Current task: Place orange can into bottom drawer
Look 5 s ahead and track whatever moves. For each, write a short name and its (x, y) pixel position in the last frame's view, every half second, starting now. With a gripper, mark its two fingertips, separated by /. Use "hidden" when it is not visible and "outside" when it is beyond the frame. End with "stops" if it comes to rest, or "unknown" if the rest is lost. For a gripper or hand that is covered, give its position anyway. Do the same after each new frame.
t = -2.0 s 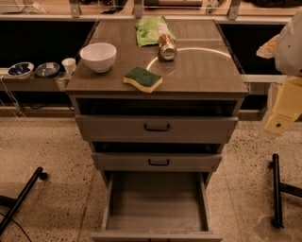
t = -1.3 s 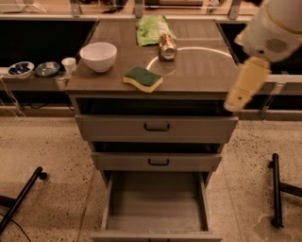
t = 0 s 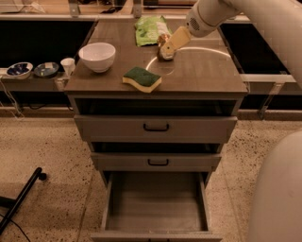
orange can: (167, 47) (167, 47) (167, 47) (167, 47) (167, 46) (170, 45) (174, 37) (186, 38) (193, 53) (189, 53) (194, 72)
robot gripper: (160, 55)/(173, 34) (156, 51)/(168, 33) (149, 48)/(161, 31) (147, 49)/(160, 33) (151, 50)/(161, 35) (156, 49)/(165, 34) (164, 41)/(174, 30) (175, 45)/(189, 32) (184, 64)/(200, 45) (181, 65)/(197, 46) (189, 86)/(201, 64)

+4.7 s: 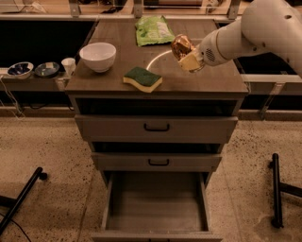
orange can: (187, 53) (197, 82) (208, 111) (212, 123) (218, 154) (220, 173) (200, 184) (179, 199) (176, 199) (174, 195) (172, 194)
robot gripper: (180, 65)/(196, 46) (193, 96)/(204, 73) (207, 126)/(212, 100) (211, 138)/(216, 112) (218, 168)/(221, 143) (222, 187)/(222, 162) (202, 197)/(201, 173) (181, 211)/(179, 189) (177, 210)/(177, 190) (173, 204)/(177, 188) (170, 204)/(177, 191)

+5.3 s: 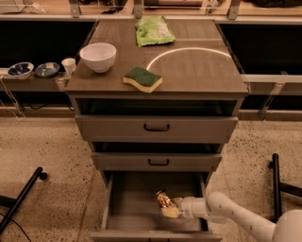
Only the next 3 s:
orange can: (165, 200) (160, 202) (154, 203) (150, 203) (149, 206) (148, 209) (148, 212)
robot gripper: (162, 211)/(171, 199) (156, 213)/(165, 200) (150, 213)/(159, 200) (147, 212)/(156, 198) (146, 216)/(153, 199) (145, 220)/(153, 199) (146, 224)/(159, 194)

